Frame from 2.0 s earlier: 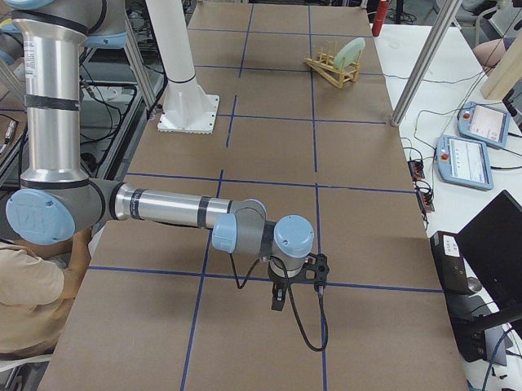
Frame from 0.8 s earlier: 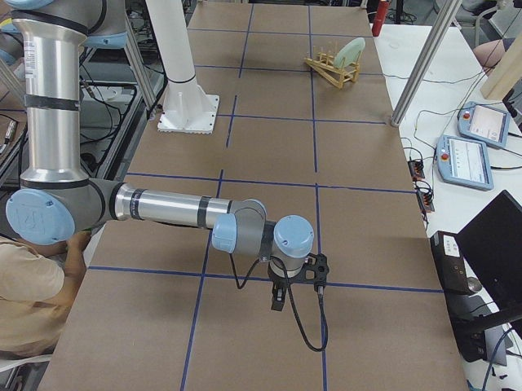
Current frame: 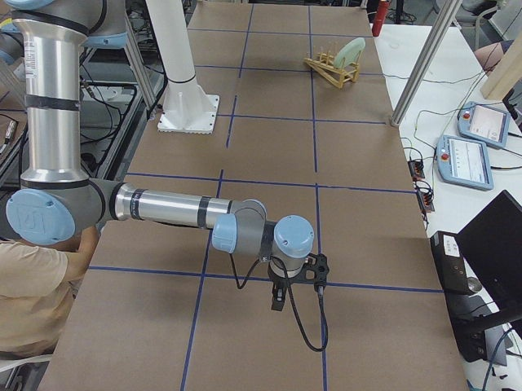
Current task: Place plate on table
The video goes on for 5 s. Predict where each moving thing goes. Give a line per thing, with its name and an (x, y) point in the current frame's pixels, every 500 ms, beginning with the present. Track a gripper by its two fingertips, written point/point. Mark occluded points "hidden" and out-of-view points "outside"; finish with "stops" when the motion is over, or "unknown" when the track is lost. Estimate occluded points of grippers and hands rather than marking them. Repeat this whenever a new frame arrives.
pale green plate: (349, 54) (349, 54) (349, 54) (349, 54) (349, 54) (351, 50) (355, 44) (358, 38) (342, 46) (314, 62) (286, 78)
right gripper: outside outside (348, 28)/(360, 16) (350, 31)/(361, 20) (353, 37)/(363, 28) (357, 35)/(365, 28) (361, 29)/(367, 24) (365, 23)/(369, 20) (350, 36)/(353, 34) (324, 60)/(327, 58) (298, 84)/(302, 82)

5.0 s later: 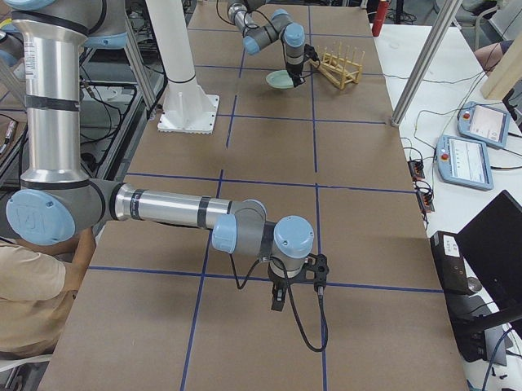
pale green plate: (283, 79) (275, 85) (268, 90) stops
right gripper: (295, 86)/(299, 84) (288, 95)/(292, 94) (283, 100)/(287, 100) (307, 67)/(309, 65) (331, 33)/(332, 30) outside outside outside outside outside outside

